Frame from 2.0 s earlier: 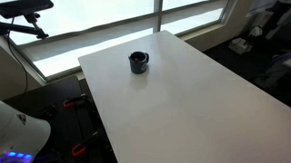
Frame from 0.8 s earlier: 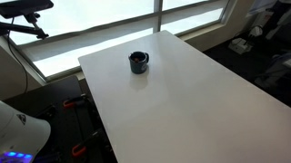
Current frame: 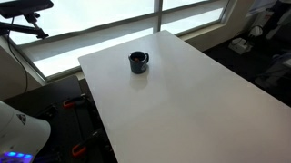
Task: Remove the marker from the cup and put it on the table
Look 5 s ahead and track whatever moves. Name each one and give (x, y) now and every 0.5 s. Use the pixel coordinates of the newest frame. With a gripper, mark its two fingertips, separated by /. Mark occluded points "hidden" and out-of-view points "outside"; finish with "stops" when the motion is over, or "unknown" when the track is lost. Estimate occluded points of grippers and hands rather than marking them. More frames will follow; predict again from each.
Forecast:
gripper: outside outside outside (121, 9)/(112, 2) (128, 25)/(120, 18) (131, 38)/(123, 31) (134, 41)/(126, 34) (135, 42)/(127, 35) (135, 47)/(127, 40) (141, 54)/(134, 47) (144, 59)/(139, 52)

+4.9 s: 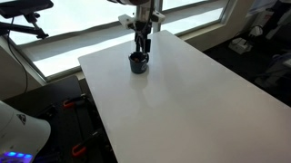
gripper: (144, 59)/(138, 51) (143, 61)/(137, 54) (140, 62)/(135, 57) (139, 61)/(137, 59) (139, 60)/(137, 58) (139, 59)/(138, 57) (140, 56)/(139, 54) (142, 39)/(140, 37) (143, 40)/(139, 36) (145, 50)/(139, 42) (147, 57)/(141, 50)

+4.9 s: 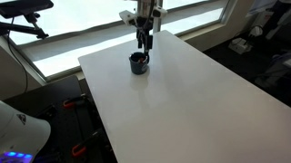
gripper: (146, 56)/(140, 48) (145, 60)/(139, 53) (143, 63)/(137, 56) (142, 65)/(138, 59) (141, 64)/(140, 63) (143, 64)/(140, 60) (146, 61)/(141, 54) (145, 63)/(141, 58) (145, 62)/(143, 60) (145, 60)/(144, 58) (145, 59)/(144, 57)

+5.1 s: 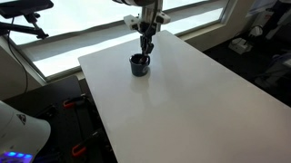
gripper: (145, 59)/(144, 57) (147, 51)/(146, 49) (149, 47)/(148, 44) (148, 53)/(143, 46) (145, 59)/(140, 51) (144, 62)/(139, 55) (145, 66)/(139, 58) (146, 67)/(140, 59) (144, 66)/(141, 63) (144, 65)/(142, 62) (144, 64)/(142, 61)

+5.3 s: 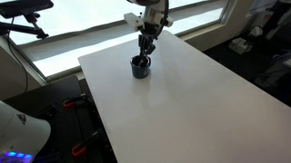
red-capped marker: (141, 63) (141, 66) (141, 66) (141, 66) (142, 66) (142, 66) (142, 66) (143, 68) (145, 68) (143, 68) (140, 67)
gripper: (144, 59)/(142, 57) (145, 50)/(142, 48) (145, 55)/(140, 50) (146, 59)/(139, 50) (148, 62)/(140, 53) (153, 66)/(141, 57) (154, 71)/(141, 62) (150, 71)/(143, 66) (150, 69)/(146, 66) (151, 68)/(147, 65) (152, 68)/(149, 65)

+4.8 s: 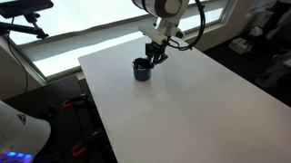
gripper: (152, 68)/(148, 65) (154, 67)/(147, 61) (154, 62)/(143, 55) (150, 66)/(140, 59) (147, 66)/(143, 62) (151, 62)/(141, 55) (148, 62)/(141, 57) (147, 63)/(140, 58) (143, 64)/(140, 62) (144, 67)/(137, 62) (143, 67)/(138, 63)

